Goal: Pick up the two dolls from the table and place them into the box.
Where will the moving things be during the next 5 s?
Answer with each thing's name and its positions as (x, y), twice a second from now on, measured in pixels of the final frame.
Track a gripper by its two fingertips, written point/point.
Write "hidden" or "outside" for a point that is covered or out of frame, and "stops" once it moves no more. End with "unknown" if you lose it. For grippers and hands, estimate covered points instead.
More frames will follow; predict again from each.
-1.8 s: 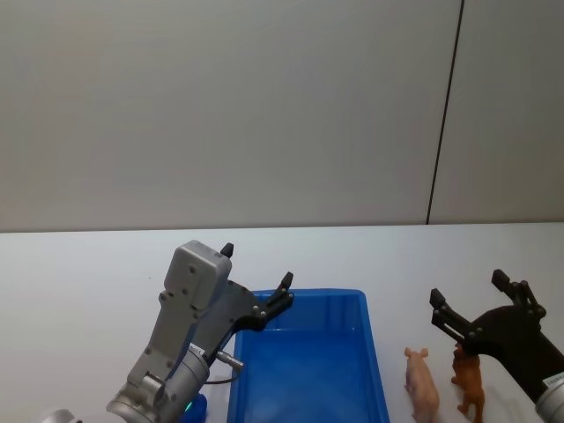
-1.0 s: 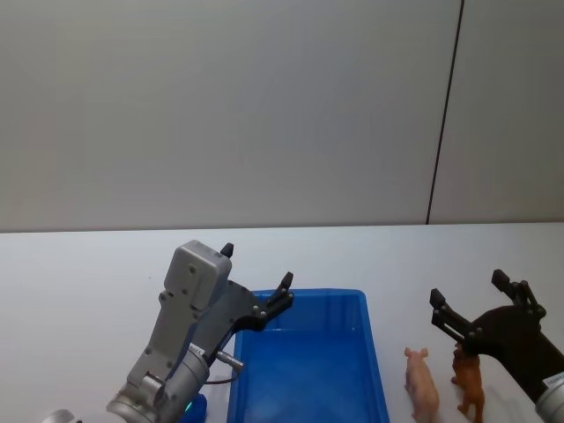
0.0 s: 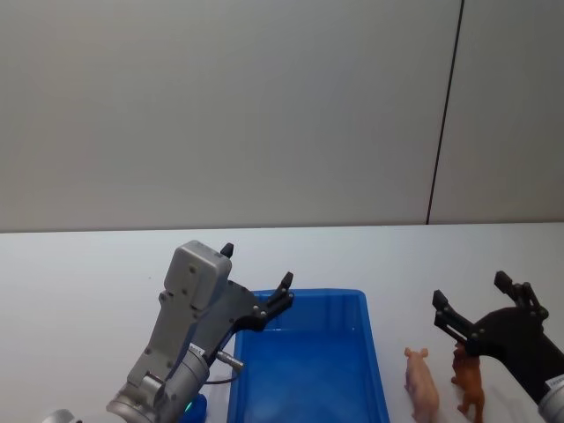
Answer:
brown toy lion: (468, 379) (468, 379) (468, 379) (468, 379) (468, 379) (469, 373) (458, 337) (427, 305) (359, 326) (314, 347) (309, 352)
robot's right gripper: (438, 297)/(496, 278) (452, 322)/(509, 306) (445, 354)/(501, 339) (440, 372)/(496, 358) (445, 386)/(490, 375) (462, 387)/(482, 383) (464, 355)/(483, 350) (423, 321)/(441, 314) (349, 320)/(366, 311) (313, 331)/(350, 310) (334, 325)/(386, 301)

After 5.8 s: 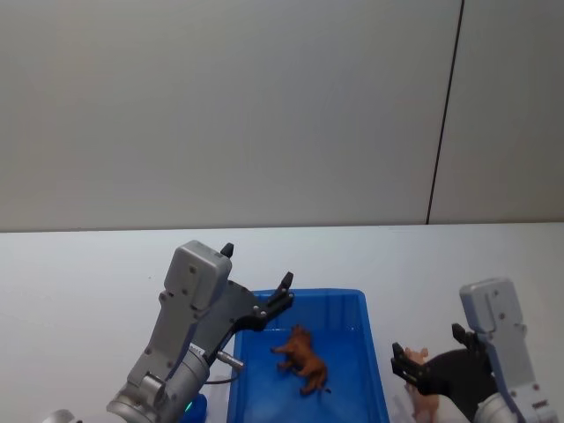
brown toy lion: (300, 359) (300, 359) (300, 359) (300, 359) (300, 359) (297, 359) (285, 359) stops
pink toy pig: (421, 386) (421, 385) (421, 383) (421, 367) (403, 335) (361, 323) (341, 372) stops
robot's left gripper: (229, 248)/(285, 276) (229, 248)/(285, 276) (229, 248)/(285, 276) (229, 248)/(285, 276) (229, 248)/(285, 276) (229, 248)/(285, 276) (229, 248)/(285, 276) (229, 248)/(285, 276) (228, 250)/(284, 278) (203, 265)/(260, 290) (163, 302)/(220, 321)
robot's right gripper: (397, 351)/(452, 331) (395, 382)/(447, 363) (402, 398)/(431, 388) (411, 387)/(431, 380) (396, 348)/(416, 340) (344, 330)/(365, 320) (317, 331)/(360, 310) (360, 324)/(413, 305) (399, 318)/(455, 302) (410, 317)/(468, 302) (413, 316)/(471, 301)

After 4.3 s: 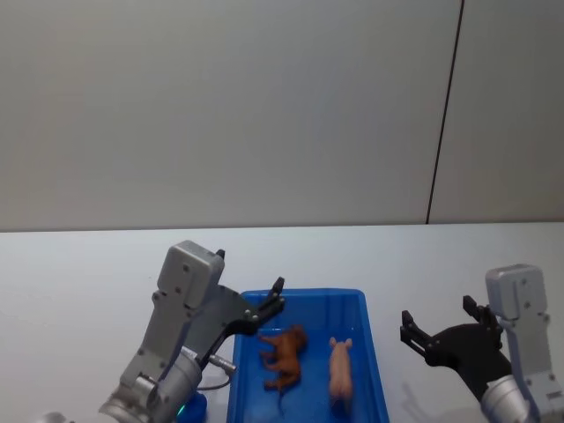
blue toy duck: (188, 405) (188, 405) (188, 405) (188, 405) (189, 405) (190, 405) (190, 405) (190, 405) (191, 403) (198, 391) (202, 380)
robot's left gripper: (218, 256)/(275, 282) (182, 283)/(238, 304) (144, 327)/(199, 344) (133, 354)/(186, 371) (139, 358)/(190, 375) (140, 356)/(191, 372) (142, 350)/(193, 368) (153, 363)/(201, 383) (161, 382)/(195, 398) (179, 373)/(193, 380) (191, 363)/(200, 368)

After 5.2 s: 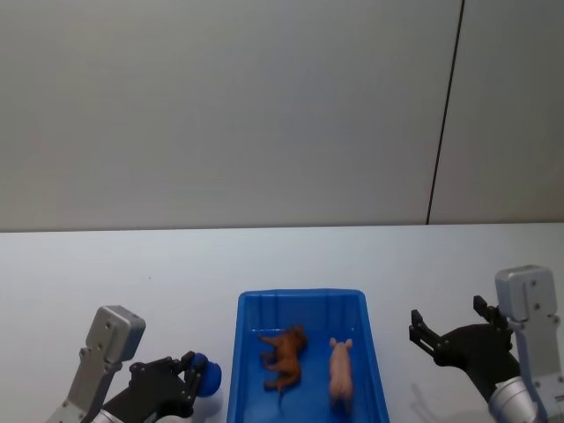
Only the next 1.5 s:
blue toy duck: (204, 375) (198, 345) (232, 321) (266, 384)
robot's left gripper: (191, 358)/(198, 362) (187, 329)/(191, 331) (217, 302)/(221, 305) (255, 286)/(276, 303)

